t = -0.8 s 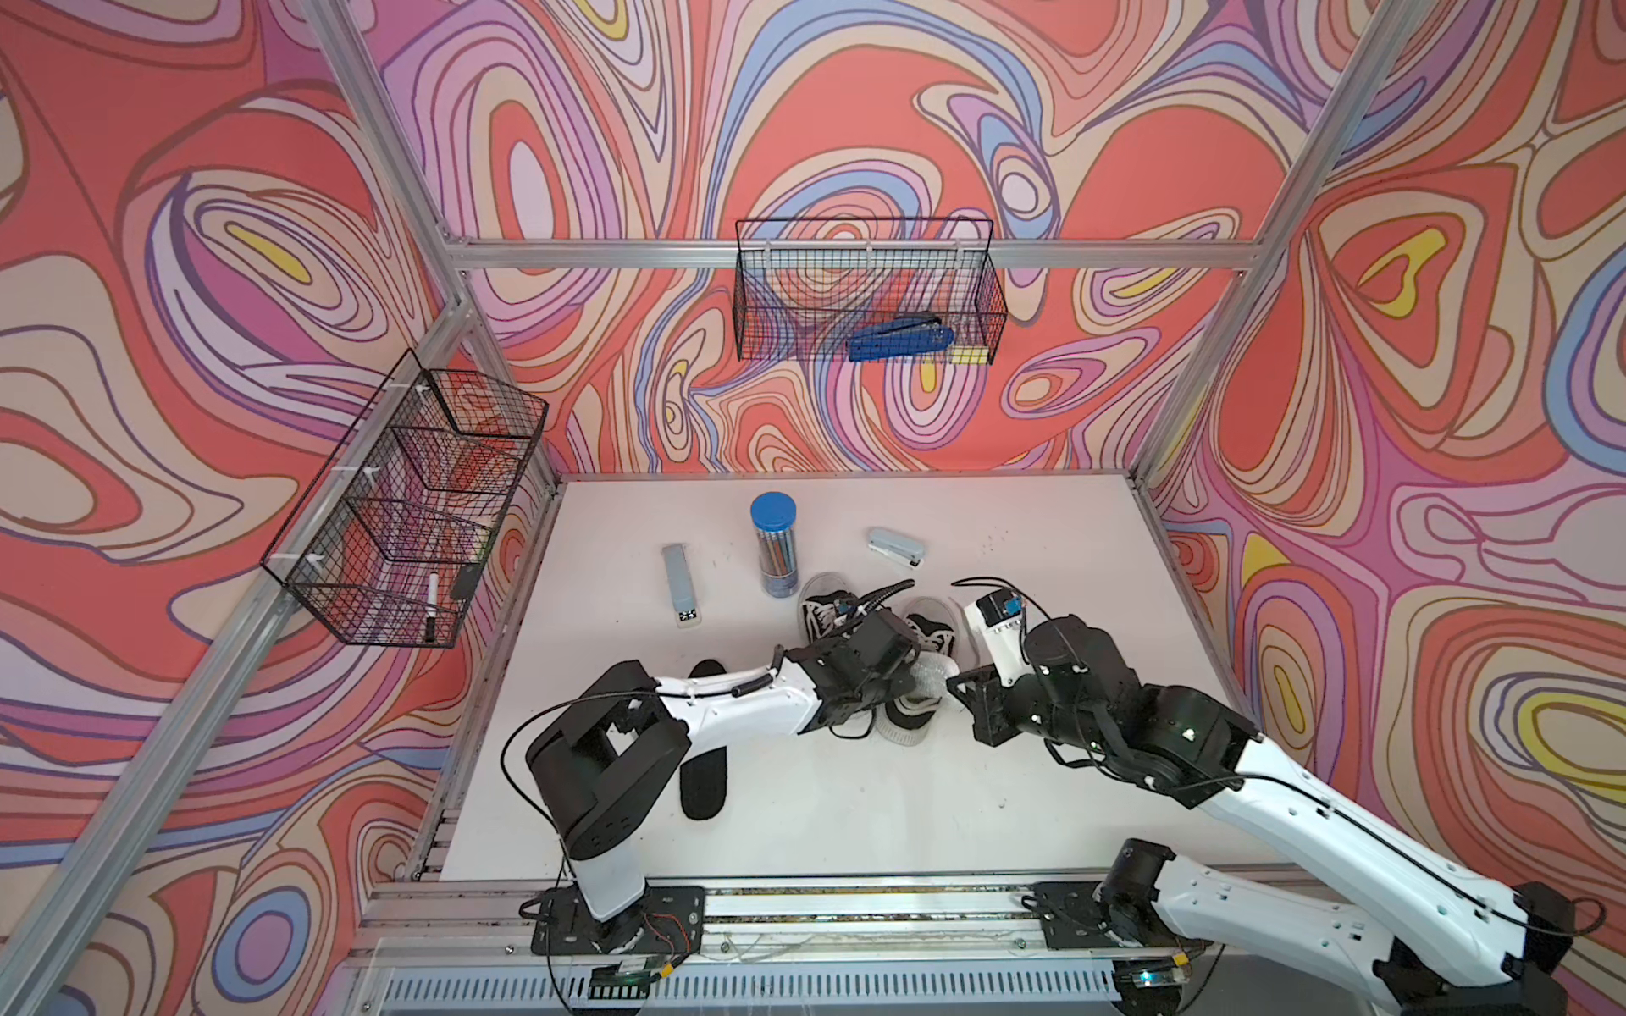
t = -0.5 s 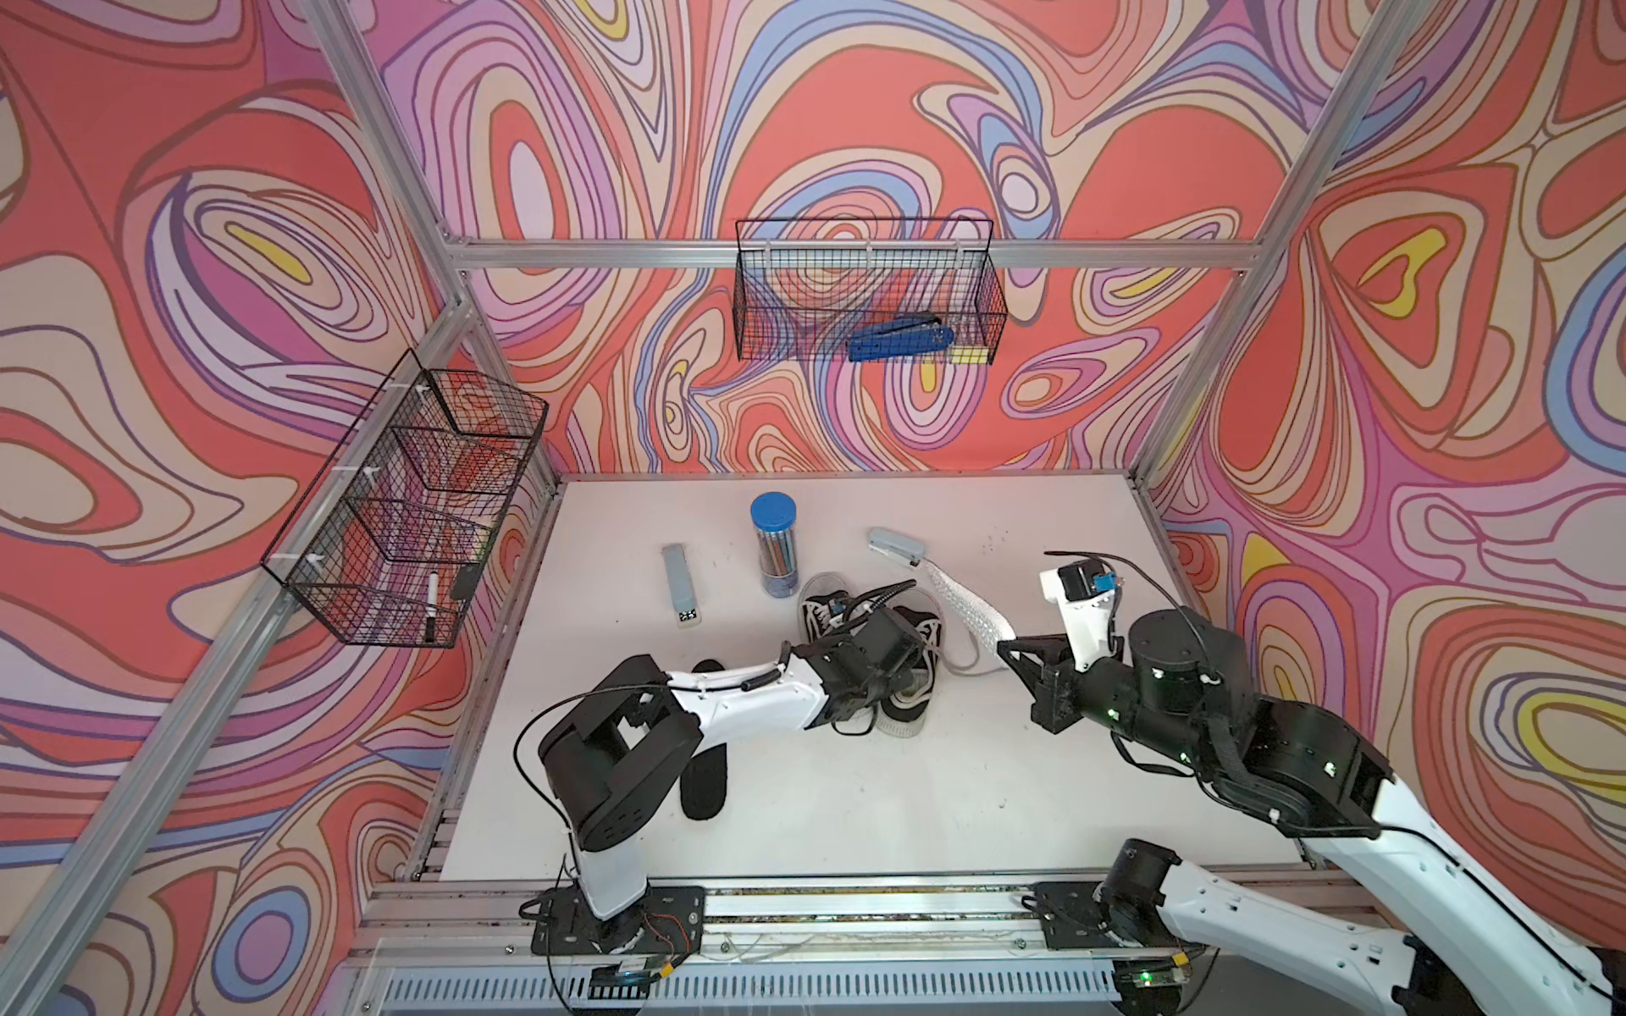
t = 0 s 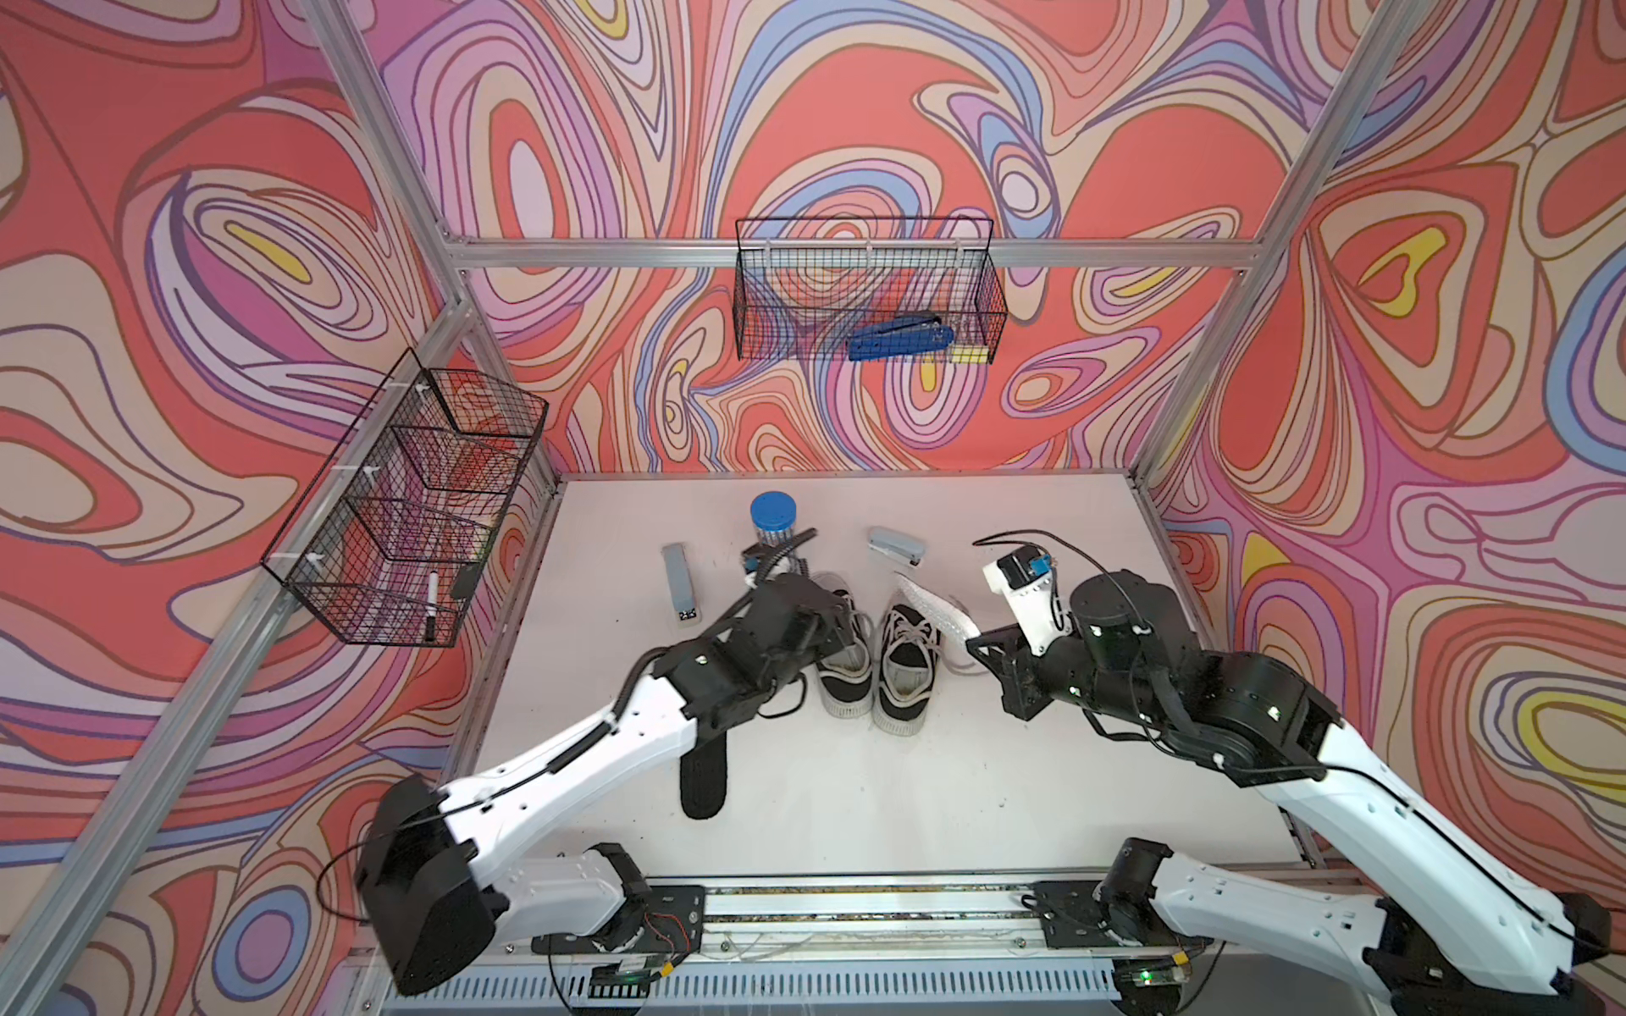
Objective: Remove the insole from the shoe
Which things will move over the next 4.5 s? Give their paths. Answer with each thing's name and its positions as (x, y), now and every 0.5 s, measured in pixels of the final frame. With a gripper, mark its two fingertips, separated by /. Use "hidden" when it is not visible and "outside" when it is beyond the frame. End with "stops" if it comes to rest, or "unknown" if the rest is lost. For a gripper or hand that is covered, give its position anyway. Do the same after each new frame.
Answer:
black insole with white underside: (940, 615) (805, 665) (772, 713) stops
robot's left gripper: (816, 620)/(847, 605) (610, 641)/(640, 616) (610, 681)/(639, 655) (613, 688)/(640, 660) (622, 683)/(650, 657) (636, 682)/(665, 658) (638, 683)/(667, 660) (612, 671)/(657, 647) (587, 658)/(650, 636) (618, 633)/(677, 626)
robot's right gripper: (968, 646)/(969, 645) (838, 677)/(840, 675) (776, 739)/(777, 738) (765, 807)/(780, 783) (887, 645)/(923, 642) (912, 670)/(946, 673) (914, 647)/(918, 646) (938, 606)/(975, 601) (1046, 604)/(1089, 610) (1036, 592)/(1078, 596)

